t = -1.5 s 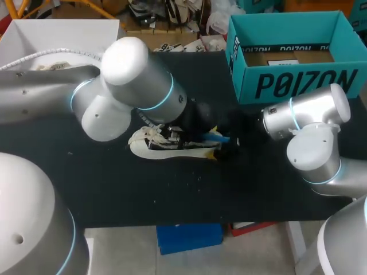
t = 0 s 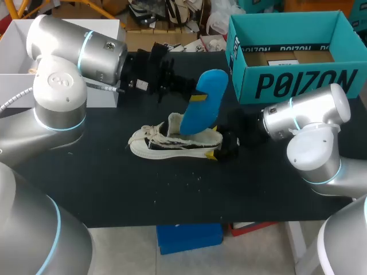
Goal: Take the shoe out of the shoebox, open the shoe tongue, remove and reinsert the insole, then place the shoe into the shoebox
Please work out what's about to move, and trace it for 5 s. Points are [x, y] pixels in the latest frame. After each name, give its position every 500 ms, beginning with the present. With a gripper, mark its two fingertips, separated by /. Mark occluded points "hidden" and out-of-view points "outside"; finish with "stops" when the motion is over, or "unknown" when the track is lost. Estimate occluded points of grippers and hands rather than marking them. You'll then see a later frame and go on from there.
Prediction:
blue and white insole: [205, 103] [213, 89] [214, 84] [211, 85] [207, 83] stops
robot's left gripper: [208, 93]/[207, 95] [213, 75]/[213, 77] [209, 67]/[209, 68] [205, 69]/[204, 70] [201, 65]/[201, 66] stops
robot's right gripper: [205, 155]/[208, 137] [205, 155]/[208, 137] [205, 155]/[208, 137] [205, 155]/[208, 137] [205, 155]/[208, 137] [209, 156]/[211, 134] [220, 150]/[218, 126] [212, 146]/[211, 124] [209, 149]/[207, 126] [207, 150]/[205, 127] [202, 148]/[201, 126]

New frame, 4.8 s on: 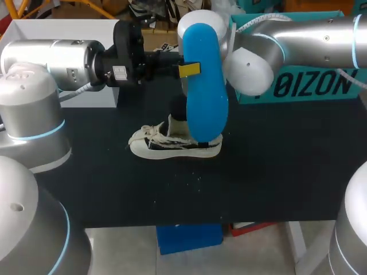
robot's right gripper: [202, 149]/[201, 126] [202, 147]/[202, 124] [205, 148]/[205, 125] [208, 150]/[209, 128] [211, 151]/[211, 129] [212, 152]/[213, 130] [218, 139]/[217, 118] [203, 137]/[202, 118] [192, 134]/[191, 123] [186, 137]/[185, 126] [184, 133]/[184, 132]

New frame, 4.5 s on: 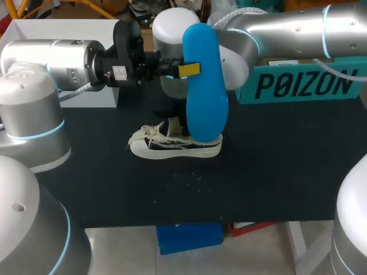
black and cream canvas sneaker: [177, 140] [177, 140] [186, 126] [197, 114] [196, 119] [196, 120] [195, 126] stops
robot's right gripper: [186, 137]/[185, 126] [184, 133]/[184, 132] [188, 128]/[188, 127] [206, 106]/[206, 105] [204, 113]/[205, 112] [205, 115]/[206, 115] [204, 127]/[205, 127] [199, 127]/[212, 126] [199, 100]/[227, 106] [210, 97]/[235, 108] [220, 88]/[237, 107]

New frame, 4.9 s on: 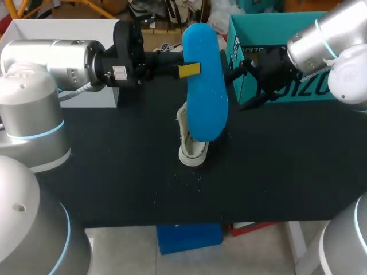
blue and white insole: [206, 84] [206, 84] [206, 90] [207, 96] [211, 110] [215, 125] [214, 142] [210, 152] [202, 159] [196, 148] [195, 127]
robot's left gripper: [200, 66]/[199, 67] [200, 66]/[199, 67] [207, 72]/[207, 73] [210, 90]/[209, 92] [220, 106]/[220, 109] [220, 136]/[219, 138] [218, 153]/[217, 155] [213, 167]/[213, 169] [205, 179]/[204, 180] [196, 166]/[196, 167] [195, 143]/[195, 144]
robot's right gripper: [219, 90]/[238, 107] [224, 85]/[233, 107] [228, 85]/[227, 107] stops

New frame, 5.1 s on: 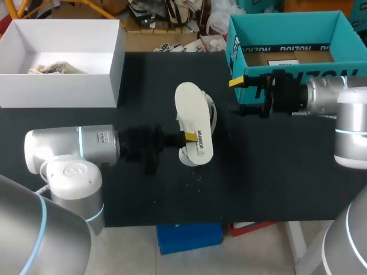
blue and white insole: [194, 123] [197, 118] [198, 117] stops
robot's left gripper: [196, 140]/[196, 141] [200, 134]/[200, 135] [200, 134]/[200, 135] [200, 134]/[200, 135] [200, 134]/[200, 135] [200, 134]/[199, 134] [197, 135]/[185, 146] [189, 123]/[167, 140] [193, 125]/[164, 140] [209, 129]/[176, 138] [217, 133]/[183, 138]
robot's right gripper: [228, 85]/[227, 107] [227, 87]/[225, 108] [214, 97]/[213, 111] [205, 104]/[205, 113] [200, 104]/[200, 111] [198, 108]/[198, 109] stops

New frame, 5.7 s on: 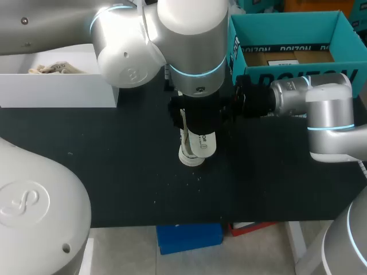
robot's left gripper: [221, 124]/[187, 128] [214, 101]/[181, 105] [206, 80]/[175, 84] [206, 65]/[176, 72] [214, 83]/[183, 91] [217, 113]/[184, 121] [215, 121]/[183, 134] [199, 121]/[172, 138] [191, 123]/[171, 144] [185, 119]/[170, 137] [181, 118]/[172, 136]

